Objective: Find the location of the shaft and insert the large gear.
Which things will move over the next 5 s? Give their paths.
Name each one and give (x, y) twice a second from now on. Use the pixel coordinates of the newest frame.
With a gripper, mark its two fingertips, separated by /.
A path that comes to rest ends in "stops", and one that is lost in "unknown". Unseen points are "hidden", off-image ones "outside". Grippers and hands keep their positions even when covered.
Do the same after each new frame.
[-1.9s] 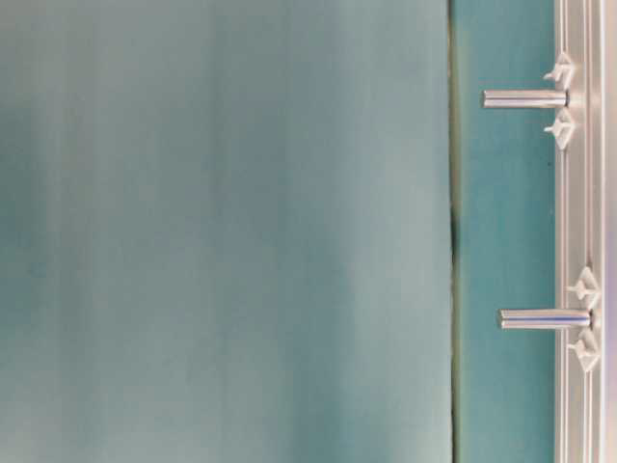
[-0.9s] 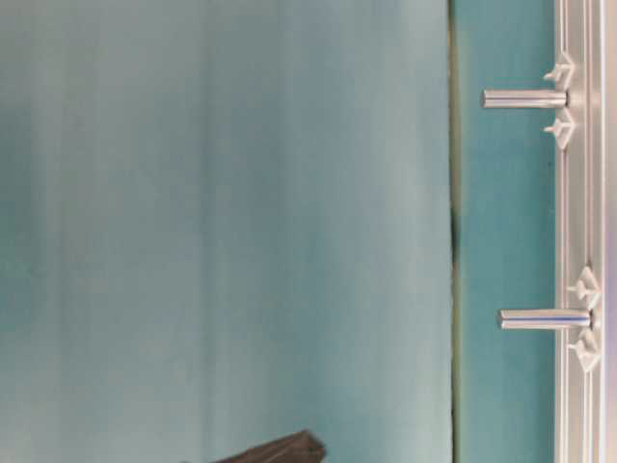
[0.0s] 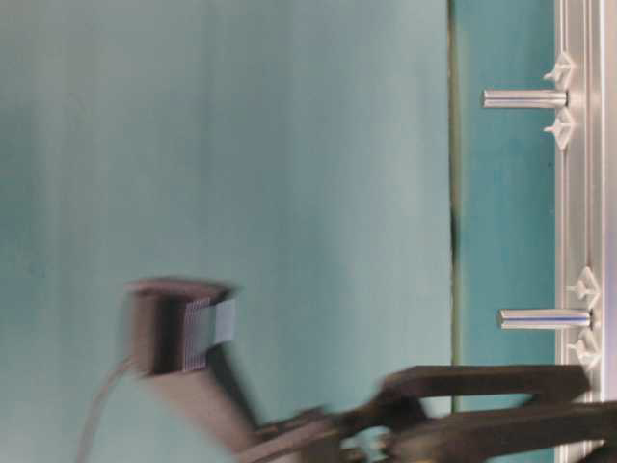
large blue gear: hidden hidden hidden hidden hidden hidden (598, 274) (512, 197) (468, 134) (480, 96) (483, 91)
black robot gripper: (615, 417)/(586, 380) outside outside outside outside outside outside outside (464, 134)/(443, 133) (480, 95)/(459, 97) (483, 87)/(461, 89)

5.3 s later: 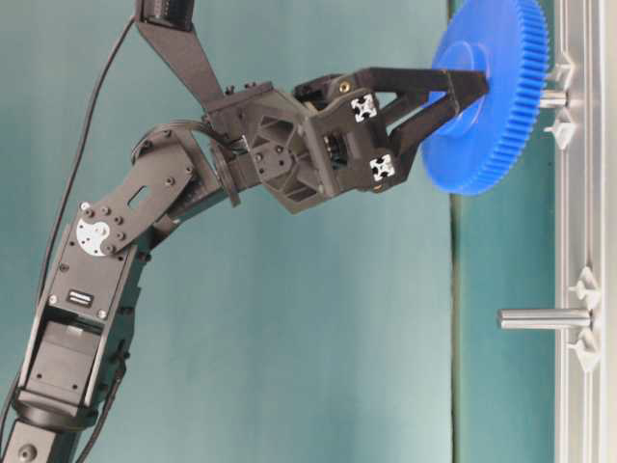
large blue gear: (485, 89) (483, 97) (475, 97) (475, 92) (483, 84) (485, 86) (483, 91) (484, 94) stops
black robot gripper: (485, 83)/(463, 85) (481, 92)/(460, 94) (474, 92)/(454, 95) (473, 84)/(455, 89) (481, 71)/(463, 79) (482, 74)/(463, 83) (480, 81)/(461, 90) (481, 83)/(462, 92) (482, 85)/(463, 94) (482, 87)/(463, 95) (482, 96)/(463, 101)

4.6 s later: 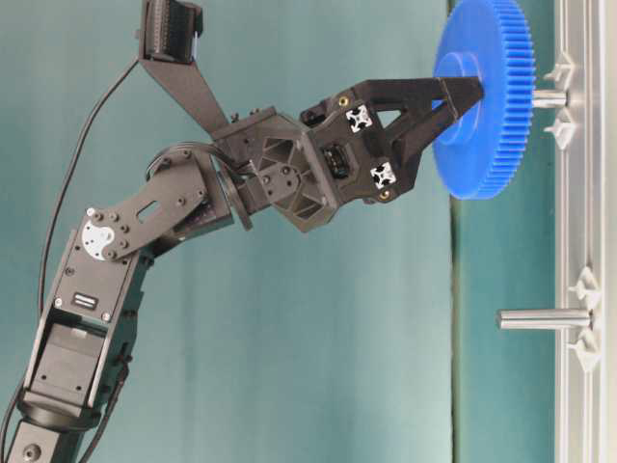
large blue gear: (483, 96) (482, 98) (483, 98) (483, 97) (484, 97) (483, 97) (482, 97) (496, 97) (517, 97) (539, 97) (548, 97)
black robot gripper: (482, 87)/(463, 95) (482, 98)/(463, 102) (477, 95)/(459, 99) (472, 91)/(456, 95) (468, 85)/(452, 91) (453, 86)/(437, 92) (431, 91)/(415, 97) (429, 89)/(414, 96) (440, 83)/(425, 90) (451, 77)/(435, 84) (394, 76)/(383, 82)

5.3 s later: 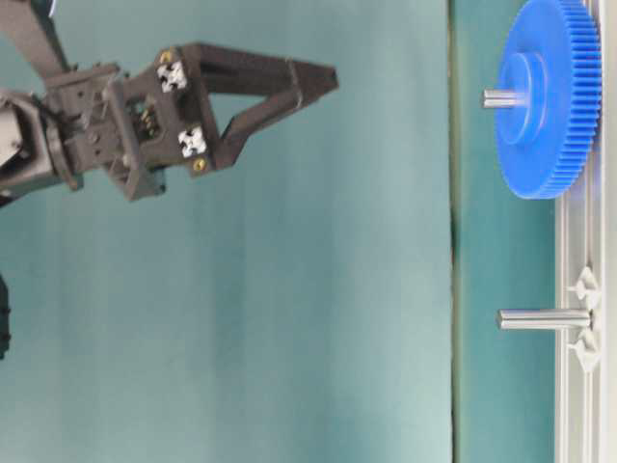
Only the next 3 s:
black robot gripper: (336, 77)/(330, 82) (322, 142)/(316, 146) (305, 249)/(300, 249) (278, 302)/(273, 301) (283, 323)/(276, 316) (274, 323)/(270, 312) (259, 317)/(259, 305)

